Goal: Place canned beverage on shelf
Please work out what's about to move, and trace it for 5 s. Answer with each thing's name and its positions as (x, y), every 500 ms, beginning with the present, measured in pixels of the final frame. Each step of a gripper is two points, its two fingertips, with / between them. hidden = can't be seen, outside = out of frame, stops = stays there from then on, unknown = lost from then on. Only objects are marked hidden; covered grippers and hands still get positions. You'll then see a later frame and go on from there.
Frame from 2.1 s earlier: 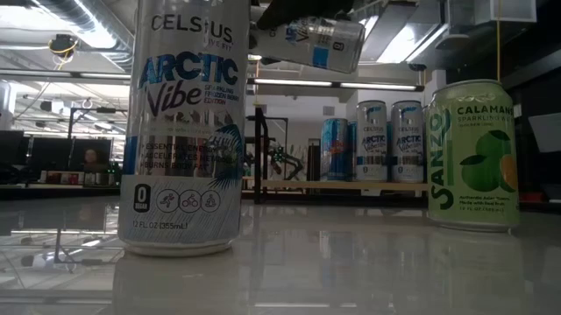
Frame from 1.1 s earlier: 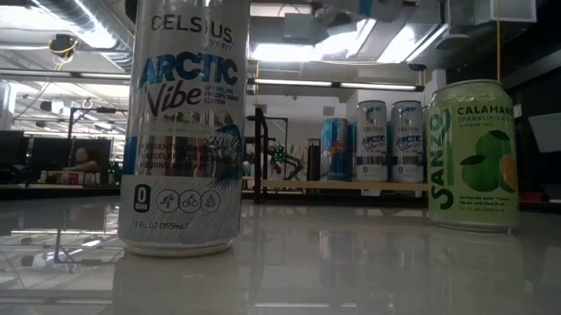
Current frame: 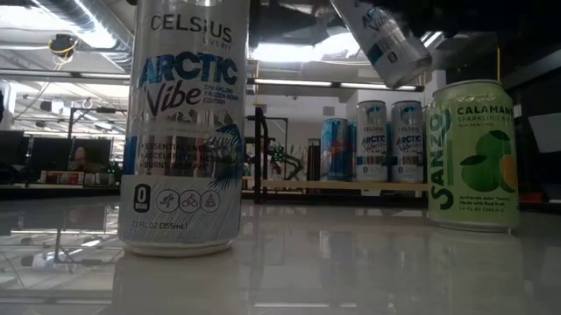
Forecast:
white and blue Celsius can: (379, 31) (364, 20) (336, 12) (337, 18) (335, 20) (332, 26) (336, 61) (343, 105) (341, 134) (340, 138) (340, 139)
left gripper: outside outside outside outside outside outside outside (358, 66)/(330, 80) (360, 99)/(331, 107) (359, 106)/(330, 113) (358, 108)/(330, 116)
right gripper: (373, 3)/(365, 26) (365, 0)/(354, 19) (338, 0)/(330, 13) (337, 0)/(330, 14) (341, 0)/(333, 17) (366, 39)/(352, 30) (378, 48)/(371, 41) (386, 47)/(389, 52) (386, 51)/(390, 55) (389, 56)/(393, 60) (389, 56)/(393, 60)

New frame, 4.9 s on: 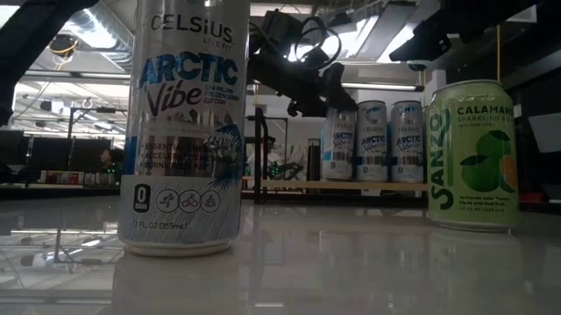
left gripper: (358, 108)/(330, 116) (358, 108)/(330, 116) (358, 108)/(331, 116) (359, 104)/(329, 114) (360, 89)/(333, 101) (355, 59)/(334, 74) (326, 53)/(305, 53) outside outside outside outside
right gripper: (389, 56)/(393, 60) (389, 56)/(393, 60) (389, 56)/(393, 60) (389, 56)/(393, 60) (389, 56)/(393, 61) (389, 57)/(393, 61) (389, 59)/(393, 64) (385, 68)/(389, 73) (382, 78)/(386, 82) stops

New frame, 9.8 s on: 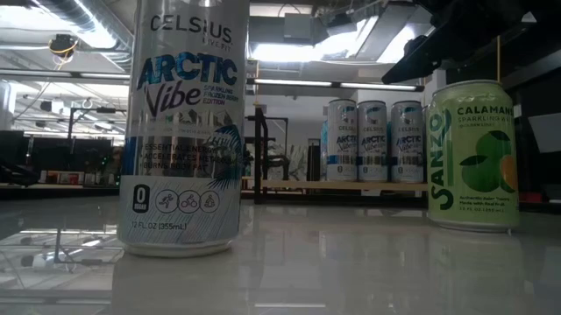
right gripper: (381, 80)/(386, 84) (381, 80)/(386, 84) (381, 80)/(386, 84) (381, 80)/(386, 84) (381, 80)/(386, 84) (369, 52)/(374, 57) (360, 31)/(365, 37) outside outside outside outside

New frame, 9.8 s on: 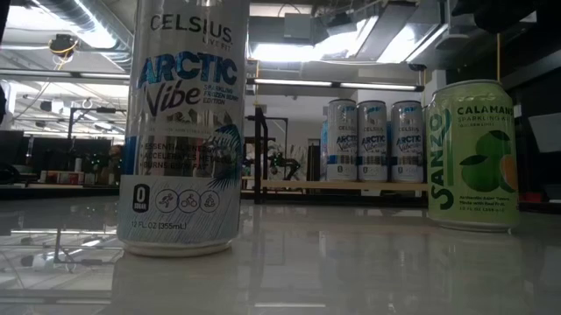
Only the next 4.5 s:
pink and white can: hidden hidden hidden hidden (321, 80) (360, 102) (410, 134) (432, 158) (433, 164) (436, 165)
left gripper: outside outside outside (277, 2)/(272, 20) (271, 10)/(265, 29) stops
right gripper: outside outside outside outside (321, 52)/(348, 97) (355, 78)/(386, 102) (406, 113)/(428, 121) (433, 135)/(445, 138) (435, 140)/(447, 143) (437, 140)/(452, 143)

